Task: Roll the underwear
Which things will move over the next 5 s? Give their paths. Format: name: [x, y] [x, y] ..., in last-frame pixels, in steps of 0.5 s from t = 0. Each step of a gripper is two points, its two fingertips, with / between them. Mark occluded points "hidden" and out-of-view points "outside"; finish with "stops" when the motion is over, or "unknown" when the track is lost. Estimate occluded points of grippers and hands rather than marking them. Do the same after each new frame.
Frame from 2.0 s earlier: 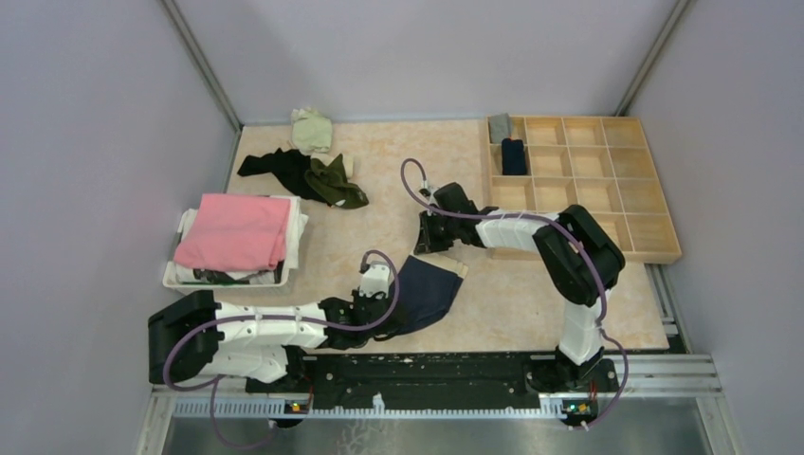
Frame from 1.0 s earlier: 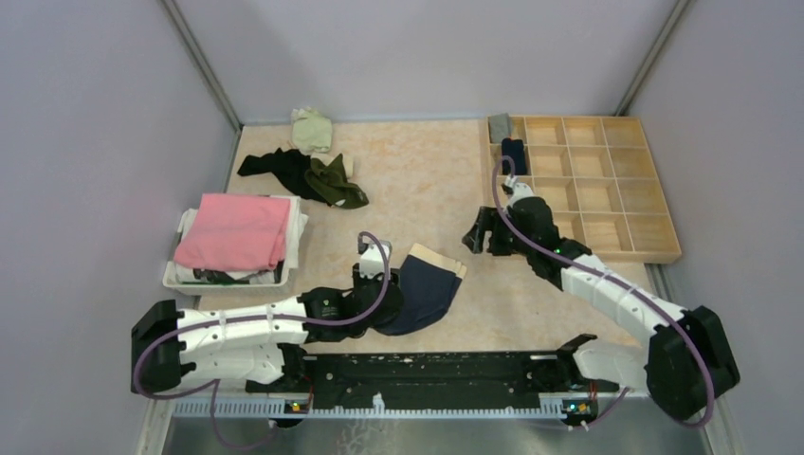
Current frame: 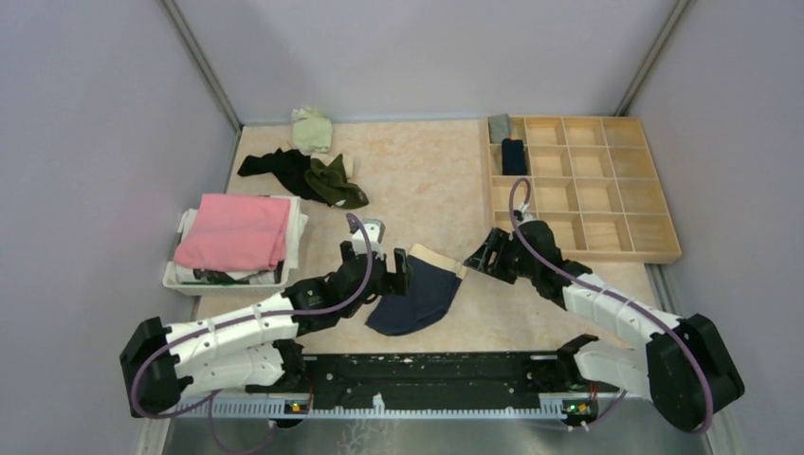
navy underwear with cream waistband: [420, 292] [420, 292] [420, 292] [418, 293] [420, 295] [423, 299] [424, 299] [426, 299] stops
robot's left gripper: [375, 263]/[409, 268] [407, 276]/[432, 286] [428, 280]/[442, 288] [431, 288]/[439, 292] [434, 289]/[441, 293] [435, 290]/[442, 294] [437, 290]/[443, 294] [439, 290]/[445, 293] [440, 291]/[446, 295] stops
robot's right gripper: [466, 262]/[482, 268] [461, 270]/[475, 278] [456, 269]/[466, 275] [455, 272]/[463, 278] [450, 275]/[459, 282] [448, 263]/[458, 272] [455, 256]/[467, 264] [448, 259]/[460, 265] [448, 263]/[460, 269] [445, 264]/[456, 268] [438, 265]/[445, 267]

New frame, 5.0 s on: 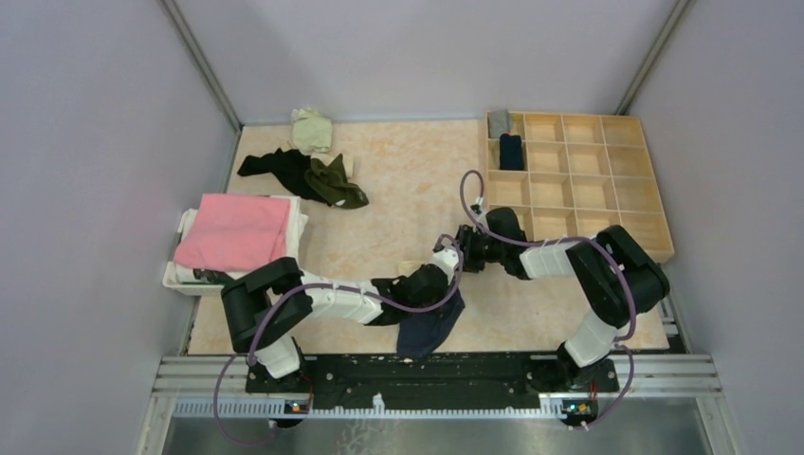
navy underwear with cream waistband: [430, 304] [431, 304] [442, 313] [447, 311] [454, 302] [454, 299] [449, 295] [439, 287] [436, 288] [429, 289] [429, 291]
robot's left gripper: [443, 295]/[448, 297] [443, 295]/[447, 297] [425, 281]/[443, 291] [423, 282]/[442, 294] [419, 294]/[431, 301] [433, 313]/[433, 313] [422, 303]/[422, 303] [406, 293]/[410, 295] [432, 307]/[445, 320] [447, 304]/[461, 323] [446, 311]/[457, 326]
robot's right gripper: [438, 265]/[446, 267] [450, 270]/[451, 270] [476, 287]/[476, 287] [493, 276]/[493, 276] [499, 276]/[499, 276] [499, 286]/[500, 286] [491, 287]/[491, 287] [484, 282]/[485, 282] [482, 286]/[482, 286] stops

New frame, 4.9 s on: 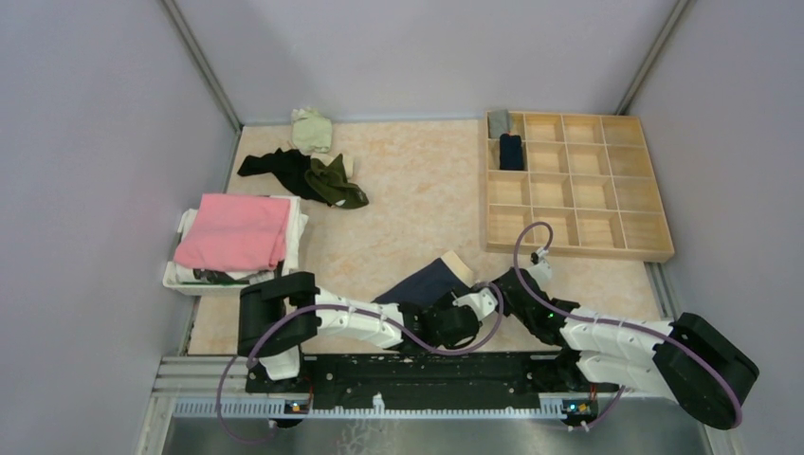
robot's left gripper: [445, 310]/[457, 326] [452, 316]/[457, 323] [455, 320]/[455, 320] [450, 309]/[450, 309] [442, 298]/[442, 298] [441, 300]/[452, 310] [452, 268]/[452, 268] [464, 261]/[464, 261] [466, 267]/[466, 267] [468, 267]/[468, 267] [458, 250]/[458, 250]
robot's right gripper: [479, 287]/[479, 288] [480, 288]/[480, 288] [487, 291]/[488, 291] [487, 281]/[487, 281] [481, 274]/[481, 274] [483, 275]/[483, 275] [487, 279]/[487, 279] [484, 275]/[484, 275] [484, 274]/[484, 275] [471, 265]/[472, 265] [470, 266]/[470, 266]

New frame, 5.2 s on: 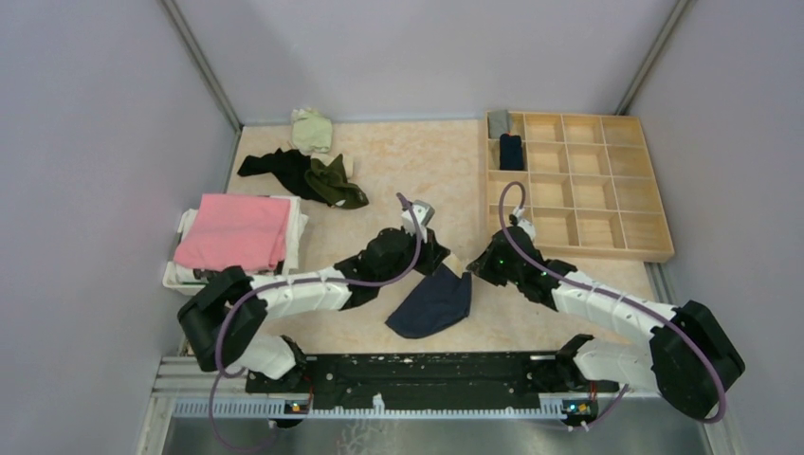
robot's left gripper: [447, 250]/[449, 251] [446, 295]/[467, 309] [451, 302]/[472, 316] [453, 306]/[464, 314] [460, 309]/[461, 310] [450, 299]/[450, 299] [436, 292]/[436, 292] [428, 296]/[428, 296] [422, 303]/[422, 303] stops
robot's right gripper: [471, 266]/[471, 266] [469, 266]/[470, 266] [469, 266]/[469, 267] [469, 267]/[469, 267] [470, 265]/[470, 265] [468, 260]/[469, 261] [459, 254]/[460, 254] [452, 255]/[453, 255] [445, 252]/[451, 253] [446, 240]/[451, 241] [444, 256]/[444, 256]

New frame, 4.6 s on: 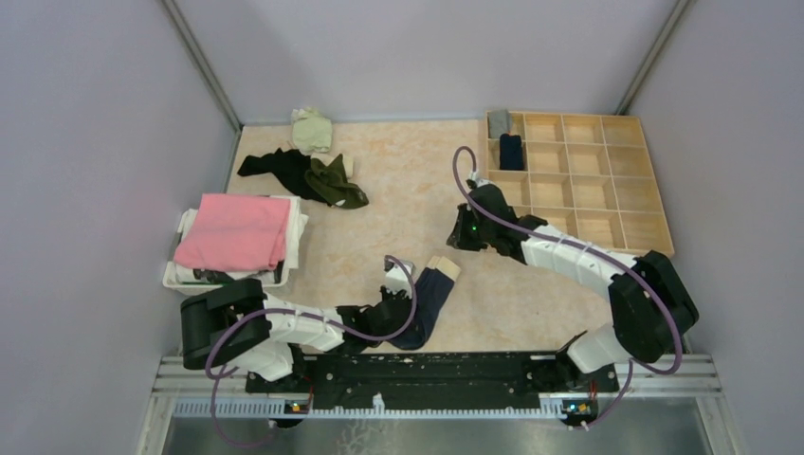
robot's left gripper: [419, 304]/[419, 304] [419, 303]/[419, 303] [417, 303]/[417, 303] [395, 296]/[409, 298] [429, 296]/[429, 296] [427, 318]/[427, 318] [416, 332]/[416, 332] [427, 326]/[427, 326] [441, 338]/[441, 338] [429, 337]/[429, 337] [395, 328]/[395, 328]
robot's right gripper: [449, 241]/[450, 241] [443, 261]/[443, 261] [439, 264]/[439, 264] [436, 262]/[437, 262] [436, 261]/[436, 261] [436, 261]/[436, 261] [436, 261]/[437, 261] [438, 253]/[438, 253] [415, 252]/[416, 252] [425, 253]/[425, 253] [435, 254]/[435, 253]

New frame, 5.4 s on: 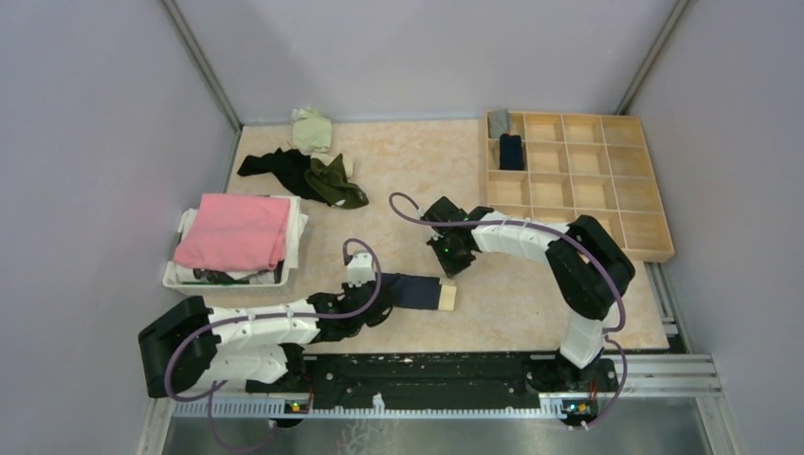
navy underwear with cream waistband: [410, 292] [417, 288] stops
robot's left gripper: [376, 302]/[376, 302] [401, 269]/[401, 269] [406, 251]/[406, 251] [388, 258]/[388, 258] [388, 261]/[388, 261] [387, 262]/[387, 262] [408, 269]/[408, 269] [429, 287]/[429, 287] [431, 284]/[431, 284] [431, 281]/[431, 281] [432, 277]/[432, 277]
robot's right gripper: [450, 277]/[450, 277] [448, 307]/[448, 307] [461, 298]/[477, 294] [435, 307]/[460, 306] [429, 315]/[452, 313] [439, 316]/[444, 316] [437, 315]/[438, 315] [438, 316]/[438, 316] [437, 316]/[438, 316] [438, 316]/[441, 315] [431, 320]/[446, 319]

